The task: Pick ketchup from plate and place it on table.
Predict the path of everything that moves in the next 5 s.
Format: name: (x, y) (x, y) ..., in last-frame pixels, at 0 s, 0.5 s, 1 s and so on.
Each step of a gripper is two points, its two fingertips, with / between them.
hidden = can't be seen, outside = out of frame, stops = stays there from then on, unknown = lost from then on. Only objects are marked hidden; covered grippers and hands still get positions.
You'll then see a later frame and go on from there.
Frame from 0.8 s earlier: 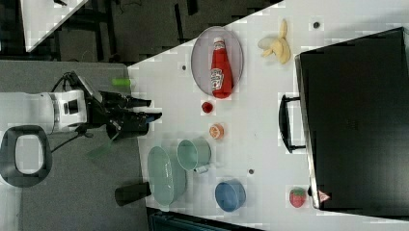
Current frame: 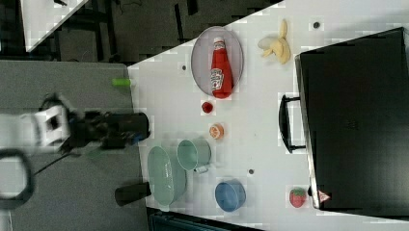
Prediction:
red ketchup bottle: (221, 69) (221, 69) (221, 69) (221, 69) (221, 68) (220, 65) (220, 63) (219, 64) (208, 74) (197, 83) (188, 93)
black robot gripper: (142, 137)/(131, 126) (197, 124)/(189, 119) (216, 109)/(209, 106) (221, 92)/(214, 89) (225, 82)/(218, 79) (229, 79)/(222, 77) (232, 76)/(226, 75) (229, 79)/(224, 77) (218, 92)/(212, 91) (208, 105)/(201, 104) (199, 118)/(192, 116)

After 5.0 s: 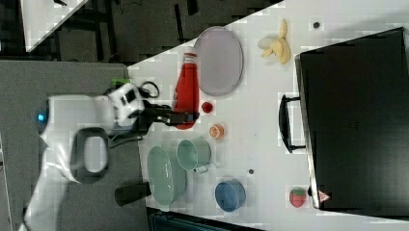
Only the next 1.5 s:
red ketchup bottle: (187, 92) (207, 101) (228, 111) (248, 120)
black robot gripper: (197, 117)/(190, 115) (214, 124)/(207, 122) (230, 130)/(223, 128) (246, 136)/(240, 134)

